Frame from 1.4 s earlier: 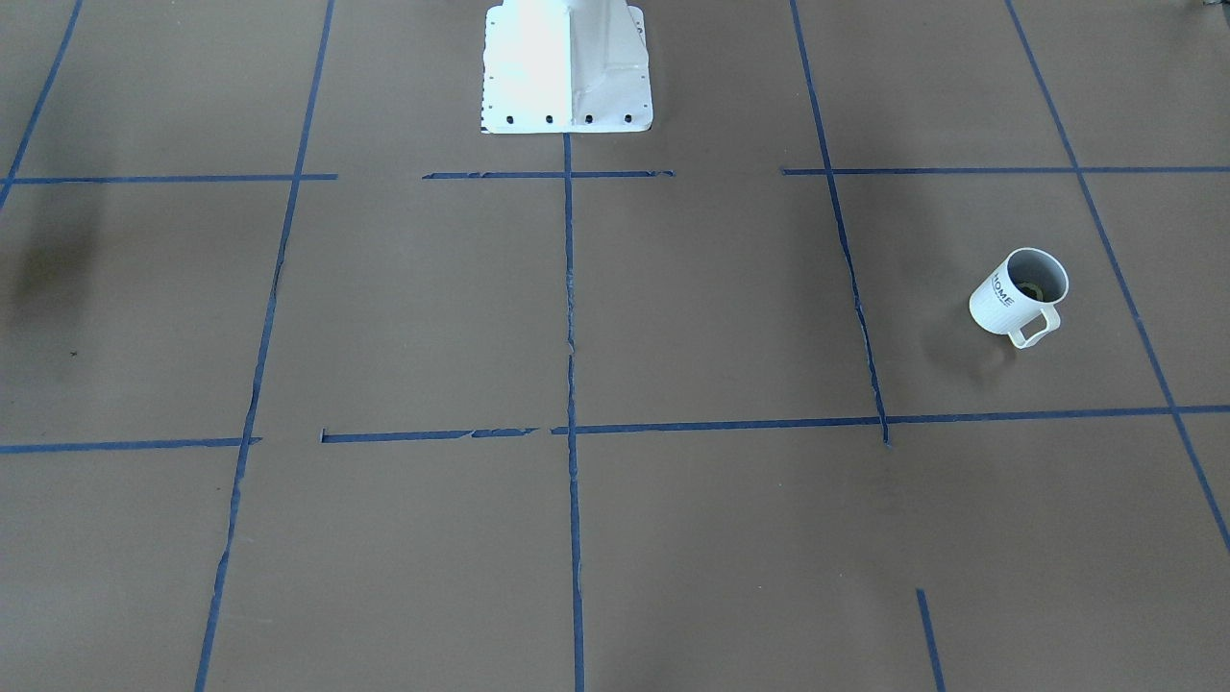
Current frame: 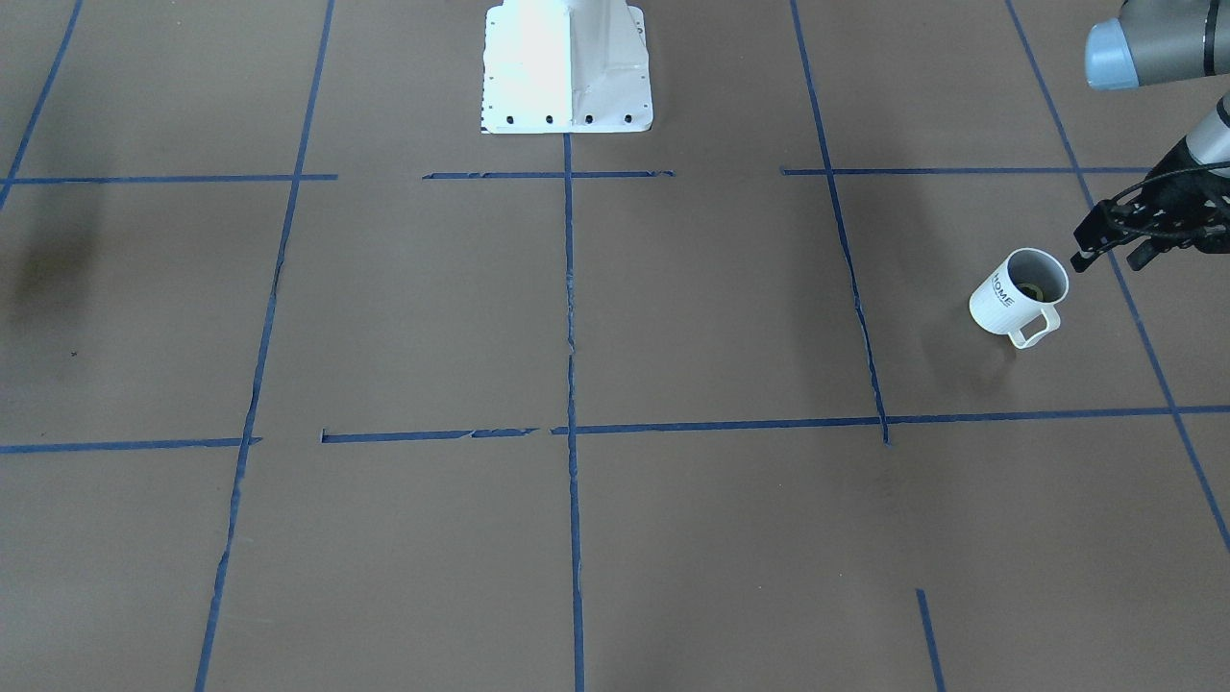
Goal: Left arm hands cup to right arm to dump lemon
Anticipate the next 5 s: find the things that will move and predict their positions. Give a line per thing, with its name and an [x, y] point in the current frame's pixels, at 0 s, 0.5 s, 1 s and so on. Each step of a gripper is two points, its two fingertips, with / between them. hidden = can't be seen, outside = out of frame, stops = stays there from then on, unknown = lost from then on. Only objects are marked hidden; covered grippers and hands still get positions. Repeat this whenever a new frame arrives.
white mug: [1019, 294] [1019, 294] [1019, 294] [1021, 294] [1023, 294] [1014, 299] [971, 319] [897, 328] [797, 328] [697, 327] [639, 310]
lemon slices: [1028, 292] [1028, 292] [1028, 292] hidden hidden hidden [965, 323] [909, 323] [805, 322] [702, 321] [643, 305]
robot's left gripper: [1130, 267]/[1074, 269] [1083, 275]/[1032, 277] [1074, 279]/[1031, 282] [1069, 282]/[1036, 284] [1053, 280]/[1051, 280] [1067, 290]/[1065, 290] [1027, 307]/[1024, 307] [936, 313]/[934, 313] [808, 302]/[805, 303] [723, 303]/[721, 304] [673, 290]/[671, 291]
robot's right gripper: outside outside outside outside outside outside outside [64, 302]/outside [241, 321]/[167, 384] [488, 282]/[429, 333] [576, 243]/[519, 287]

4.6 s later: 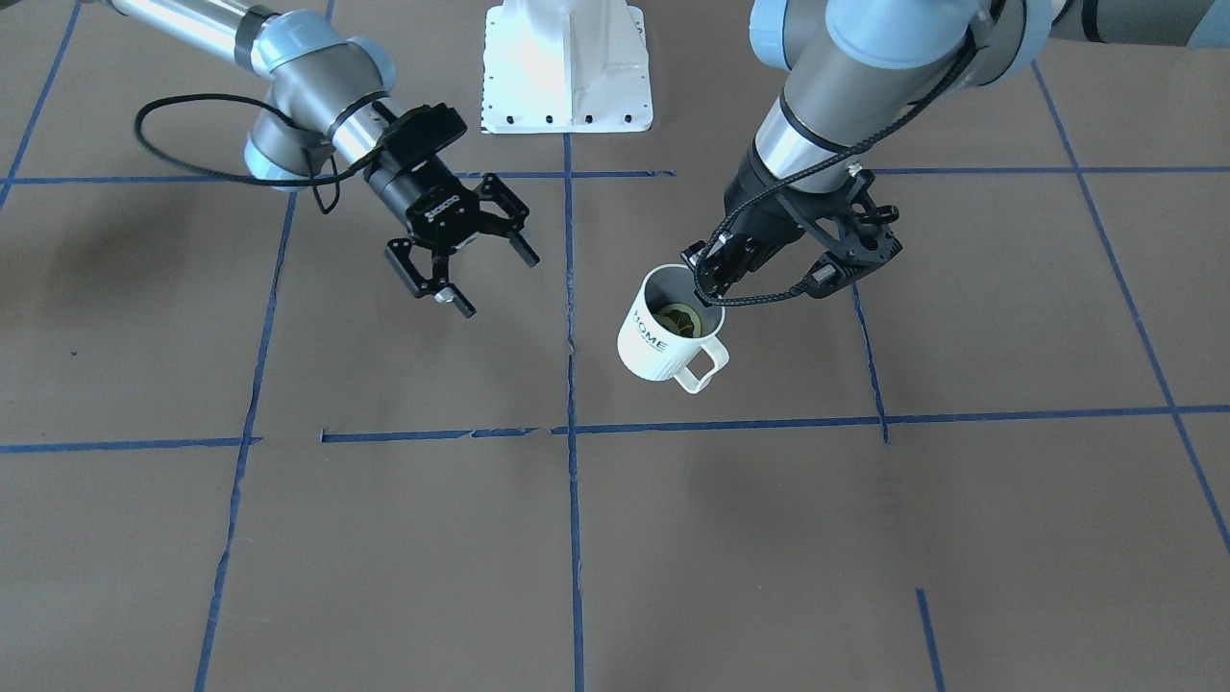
white mug: [671, 327] [627, 304] [592, 284] [576, 269] [560, 255] [543, 253] [526, 263] [509, 273] [427, 285] [255, 299] [82, 314]
lemon slices: [675, 321] [631, 299] [596, 280] [580, 265] [564, 250] [547, 249] [529, 263] [512, 277] [502, 284] hidden hidden
robot's left gripper: [707, 302]/[705, 303] [661, 283]/[658, 284] [626, 263]/[623, 264] [612, 252]/[609, 253] [595, 234]/[592, 235] [585, 222]/[580, 223] [651, 202]/[593, 213] [796, 264]/[725, 269] [921, 307]/[846, 301] [961, 303]/[886, 303] [949, 301]/[874, 303]
robot's right gripper: [534, 267]/[476, 315] [578, 241]/[521, 285] [580, 241]/[524, 284] [579, 242]/[523, 283] [578, 244]/[521, 284] [579, 244]/[524, 284] [580, 251]/[530, 287] [566, 267]/[508, 306] [449, 352]/[375, 387] [263, 418]/[177, 451] [111, 362]/[21, 391]

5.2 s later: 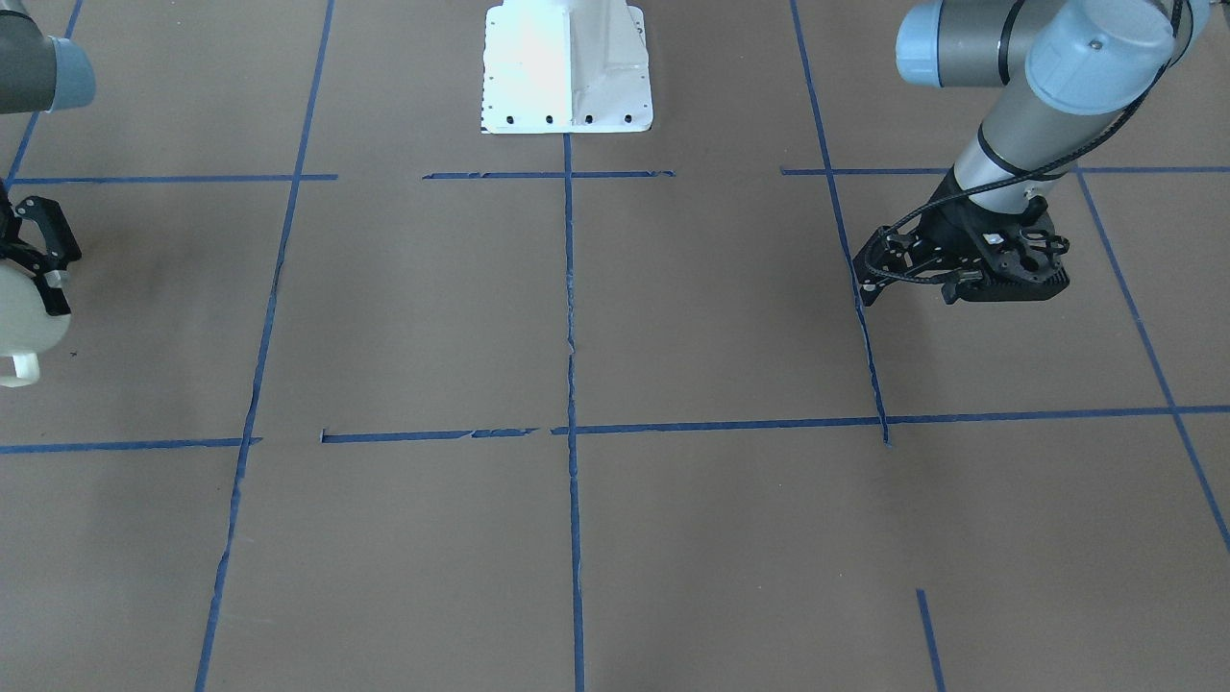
robot's left gripper: [942, 300]/[867, 302] [912, 298]/[839, 302] stops
robot's right gripper: [64, 323]/outside outside outside outside outside outside outside outside outside stops

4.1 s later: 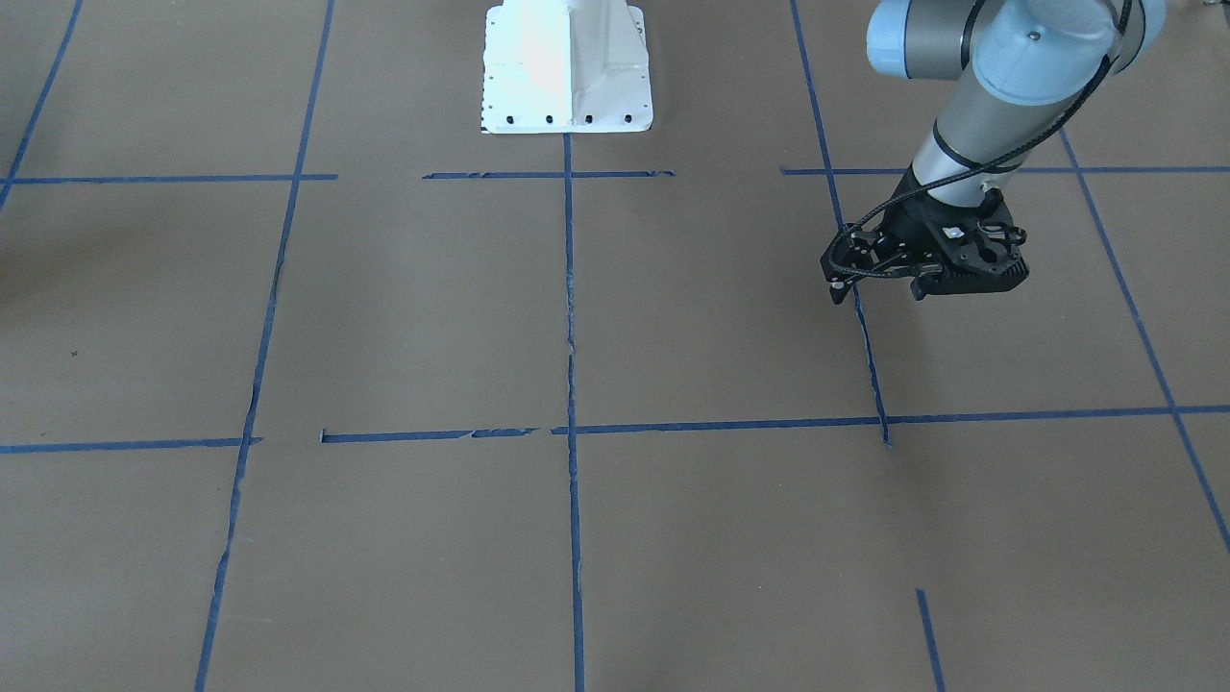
white mug: hidden hidden hidden hidden hidden hidden [54, 327] [189, 342] [414, 362] [486, 341] [557, 319]
robot's left gripper: [911, 297]/[837, 300] [911, 297]/[837, 300] [911, 296]/[836, 299] [911, 295]/[836, 298] [909, 295]/[836, 298] [887, 292]/[813, 289] [842, 281]/[765, 270] [807, 259]/[730, 244] [797, 242]/[715, 237] [731, 229]/[649, 237] [686, 243]/[617, 257]
robot's right gripper: outside outside outside outside outside outside [20, 281]/outside [230, 366]/[150, 411] [466, 372]/[396, 406] [558, 350]/[491, 376] [594, 335]/[529, 358]

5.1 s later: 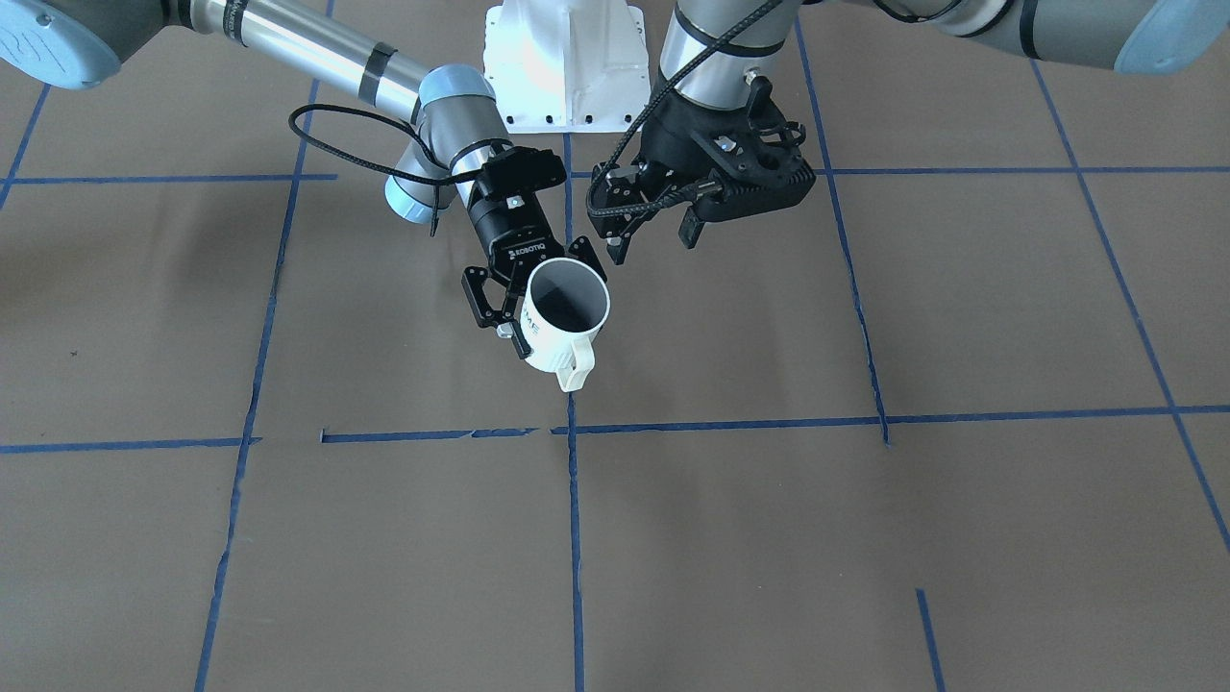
white mug: [565, 317] [573, 310] [580, 305] [584, 305] [589, 304] [618, 336] [653, 376] [713, 392] [844, 342] [974, 292] [1014, 289]
robot's left gripper: [684, 245]/[617, 260] [673, 272]/[612, 288] [665, 287]/[610, 302] [647, 286]/[604, 298] [633, 289]/[610, 295] [624, 297]/[619, 298] [669, 349]/[665, 350] [788, 400]/[784, 401] [930, 358]/[926, 359] [1029, 284]/[1025, 284] [1071, 263]/[1067, 263]
robot's right gripper: [595, 334]/[530, 356] [603, 324]/[539, 347] [616, 317]/[552, 341] [619, 315]/[556, 339] [621, 315]/[558, 339] [621, 310]/[550, 338] [622, 307]/[551, 334] [624, 301]/[552, 328] [606, 334]/[522, 361] [452, 398]/[354, 428] [181, 400]/[66, 442]

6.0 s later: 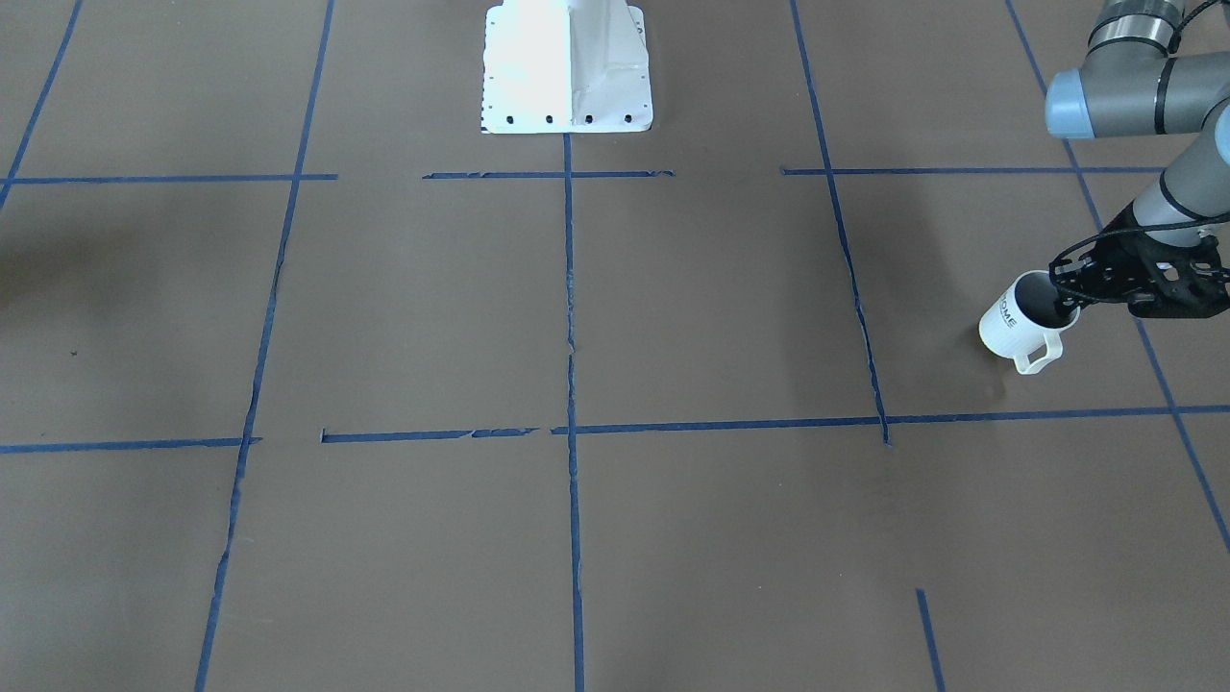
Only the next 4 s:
robot's left gripper: [1068, 314]/[1064, 314] [1052, 307]/[1030, 306] [1181, 295]/[1108, 285] outside outside stops

